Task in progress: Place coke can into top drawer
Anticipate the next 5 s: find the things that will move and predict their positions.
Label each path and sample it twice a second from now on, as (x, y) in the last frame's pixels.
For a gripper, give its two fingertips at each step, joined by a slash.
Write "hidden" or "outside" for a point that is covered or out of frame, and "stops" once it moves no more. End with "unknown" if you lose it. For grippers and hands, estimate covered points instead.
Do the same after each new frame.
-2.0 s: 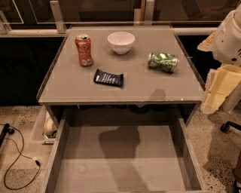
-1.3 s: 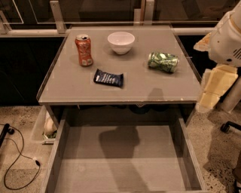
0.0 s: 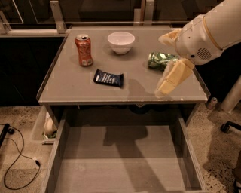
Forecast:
robot gripper with yellow fingers: (159, 94)/(159, 39) (136, 87)/(141, 39) (118, 82)/(127, 44) (115, 82)/(125, 43) (106, 74)/(117, 39) (97, 63)/(109, 31) (89, 56)/(101, 25) (82, 59)/(93, 30) (79, 57)/(87, 35) (79, 53)/(86, 37) (80, 53)/(87, 38)

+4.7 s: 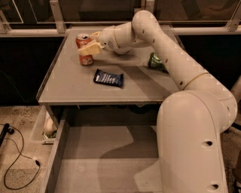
red coke can: (85, 49) (85, 51) (86, 52) (100, 56) (115, 60) (130, 66) (144, 81) (154, 99) (157, 106) (154, 112) (142, 129)
robot gripper with yellow fingers: (79, 52)/(86, 38) (80, 53)/(87, 38) (81, 54)/(88, 39) (94, 59)/(102, 43) (108, 63)/(115, 47) (123, 71)/(129, 53) (135, 86)/(143, 67) (144, 104)/(154, 84) (147, 111)/(157, 92) (144, 119)/(154, 98) (134, 138)/(141, 116)

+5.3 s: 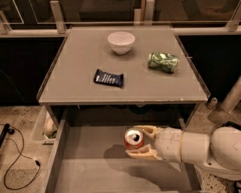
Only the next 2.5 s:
red coke can: (134, 139) (128, 144) (125, 147) (123, 146) (124, 146) (125, 146)
robot gripper with yellow fingers: (127, 152)/(133, 128) (122, 155)/(128, 133) (119, 157)/(125, 137) stops

